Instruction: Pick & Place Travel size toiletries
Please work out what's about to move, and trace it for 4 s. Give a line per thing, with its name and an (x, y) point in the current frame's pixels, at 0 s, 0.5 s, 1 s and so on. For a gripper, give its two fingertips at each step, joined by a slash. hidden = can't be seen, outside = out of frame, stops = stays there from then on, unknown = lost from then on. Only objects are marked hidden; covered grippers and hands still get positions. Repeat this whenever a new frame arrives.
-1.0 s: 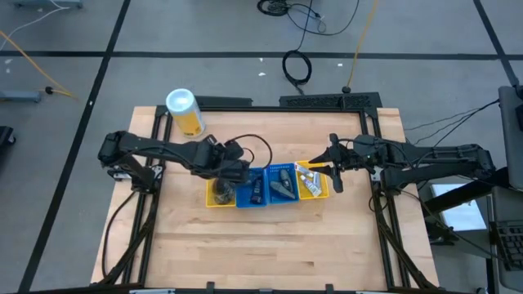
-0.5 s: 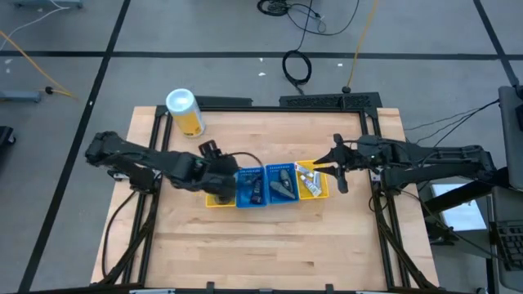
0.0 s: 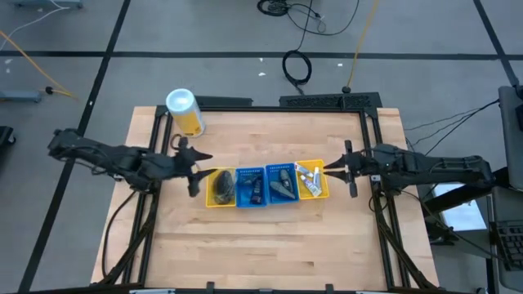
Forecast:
robot's left gripper: (216, 157)/(219, 169) (211, 166)/(212, 177) (212, 174)/(212, 183) stops

